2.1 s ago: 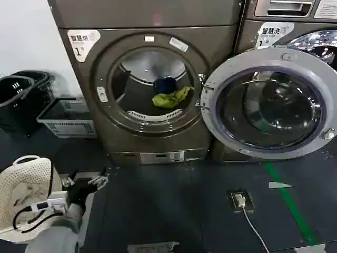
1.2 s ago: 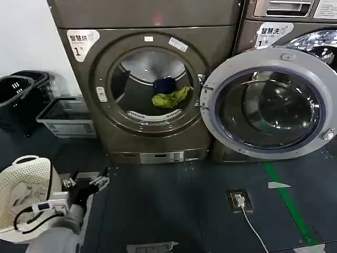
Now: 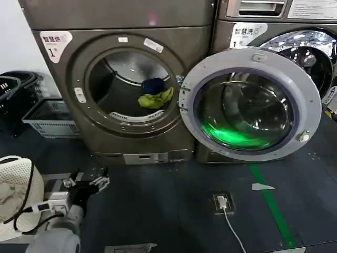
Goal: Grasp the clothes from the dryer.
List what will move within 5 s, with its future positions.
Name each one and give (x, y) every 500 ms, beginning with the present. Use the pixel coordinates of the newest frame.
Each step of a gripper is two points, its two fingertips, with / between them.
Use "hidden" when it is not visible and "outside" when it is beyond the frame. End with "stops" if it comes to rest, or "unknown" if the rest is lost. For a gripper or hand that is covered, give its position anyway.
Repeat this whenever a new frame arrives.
yellow-green cloth: (155, 99) (150, 100) (150, 101) (149, 102) (149, 104) (149, 108) (149, 112) (148, 116) (147, 122) (147, 128) (145, 134)
black robot gripper: (79, 169)/(107, 167) (79, 169)/(107, 167) (80, 169)/(108, 167) (81, 169)/(109, 167) (82, 169)/(110, 166) (83, 168)/(110, 166) (83, 168)/(111, 166) (84, 168)/(111, 167) stops

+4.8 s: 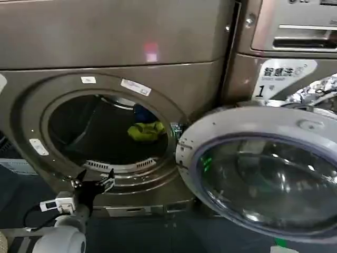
yellow-green cloth: (146, 131) (144, 139) (142, 147) stops
black robot gripper: (86, 169)/(113, 168) (86, 170)/(113, 172) (87, 171)/(114, 171) (94, 161)/(118, 160) (100, 150)/(122, 150) (110, 142)/(125, 145) (125, 140)/(127, 149) (135, 140)/(131, 152) (139, 141)/(133, 153) (140, 144)/(135, 154) (139, 148)/(136, 153)

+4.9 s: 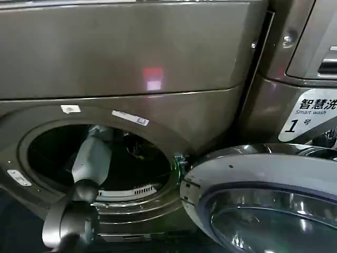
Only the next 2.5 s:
black robot gripper: (140, 149)/(137, 154) (135, 144)/(133, 148) (120, 132)/(118, 134) (111, 128)/(112, 129) (107, 128)/(110, 128) (107, 129)/(110, 130)

